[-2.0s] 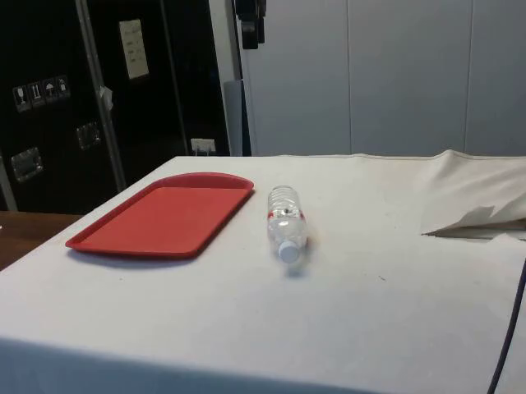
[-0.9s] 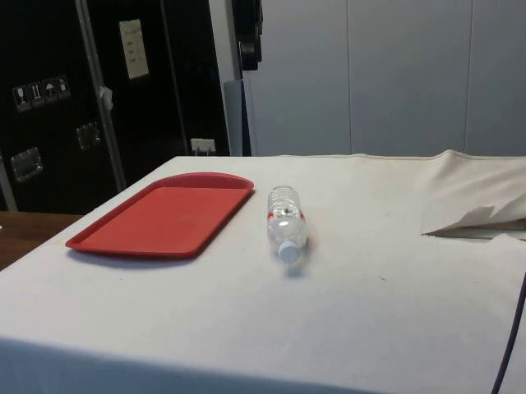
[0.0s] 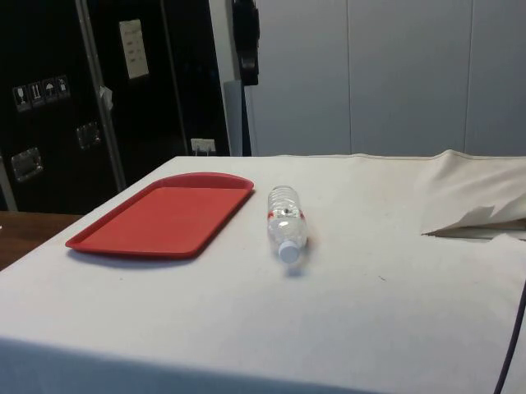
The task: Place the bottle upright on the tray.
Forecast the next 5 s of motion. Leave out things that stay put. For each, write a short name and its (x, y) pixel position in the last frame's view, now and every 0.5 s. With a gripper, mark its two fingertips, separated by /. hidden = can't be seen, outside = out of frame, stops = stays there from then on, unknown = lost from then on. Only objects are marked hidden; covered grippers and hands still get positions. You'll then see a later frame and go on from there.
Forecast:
black two-finger gripper: (251, 74)/(250, 84) (252, 85)/(254, 96) (253, 97)/(258, 108) (254, 108)/(261, 121) (256, 121)/(267, 134) (258, 133)/(273, 147) (260, 145)/(279, 159) (262, 155)/(284, 170) (262, 162)/(288, 176) (261, 164)/(292, 178) (261, 166)/(296, 178)

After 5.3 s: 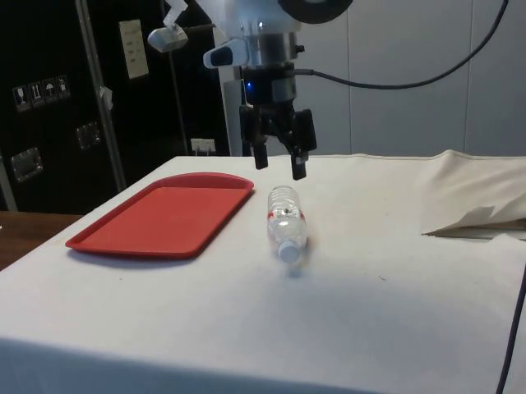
black two-finger gripper: (261, 167)/(299, 178) (262, 171)/(305, 179) (263, 176)/(309, 181) (262, 180)/(312, 183) (263, 183)/(315, 183) (264, 186)/(318, 184) (263, 188)/(318, 184) (255, 191)/(311, 187) (249, 196)/(305, 193) stops

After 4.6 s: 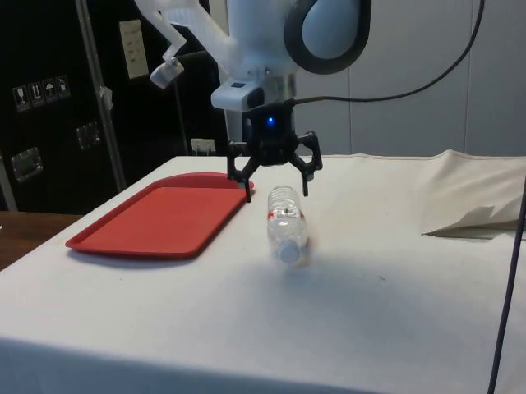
black two-finger gripper: (250, 201)/(306, 195) (251, 199)/(306, 190) (251, 198)/(305, 189) (251, 197)/(305, 188) (252, 197)/(306, 188) (252, 200)/(305, 191) (249, 206)/(303, 197) (252, 210)/(306, 200) (256, 212)/(310, 204) (258, 215)/(311, 206) (259, 217)/(311, 209)

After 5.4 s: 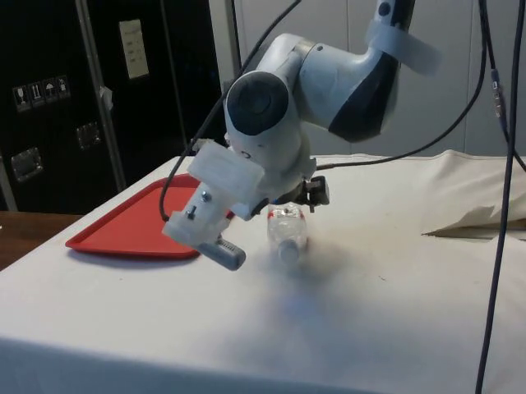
clear plastic water bottle: (286, 222) (286, 222) (286, 222) (286, 222) (286, 222) (286, 222) (285, 222) (283, 220) (279, 215) (273, 202) (267, 187)
black two-finger gripper: (260, 219)/(311, 211) (260, 222)/(312, 213) (259, 226)/(311, 218) (259, 231)/(310, 225) (262, 236)/(312, 231) (262, 237)/(312, 232) (265, 237)/(307, 233) (271, 234)/(296, 231) (270, 228)/(290, 225) (263, 212)/(284, 209) (257, 196)/(278, 193)

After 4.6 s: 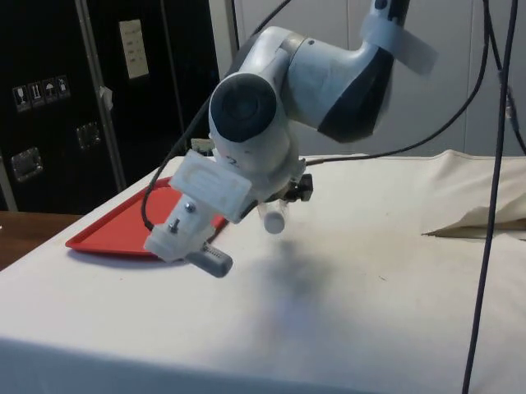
clear plastic water bottle: (272, 199) (266, 184) (260, 170) (252, 156) (243, 146) (234, 140) (226, 140) (220, 144) (212, 151) (208, 149) (204, 147)
black two-finger gripper: (262, 209)/(283, 205) (256, 193)/(276, 189) (250, 177)/(270, 174) (243, 162)/(263, 159) (235, 151)/(254, 147) (226, 145)/(245, 142) (218, 143)/(237, 141) (212, 147)/(231, 146) (204, 153)/(222, 153) (200, 149)/(217, 150) (196, 146)/(212, 147)

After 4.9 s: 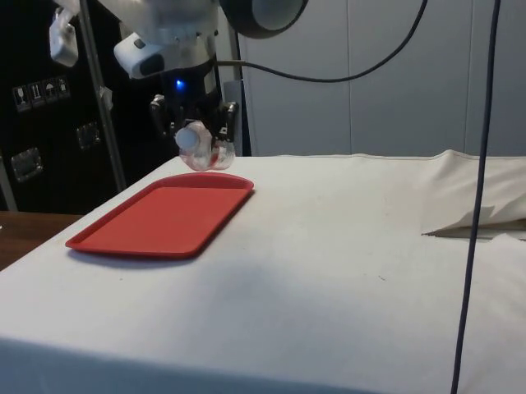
clear plastic water bottle: (205, 147) (201, 145) (196, 148) (189, 142) (183, 134) (175, 131) (166, 130) (163, 130) (161, 130) (156, 126) (155, 125)
black two-finger gripper: (197, 147)/(213, 148) (193, 144)/(207, 146) (191, 145)/(202, 148) (182, 138)/(192, 141) (176, 129)/(183, 133) (169, 125)/(174, 129) (161, 122)/(165, 126) (158, 121)/(160, 124) (156, 120)/(158, 123) (153, 116)/(154, 119) (152, 113)/(153, 116)

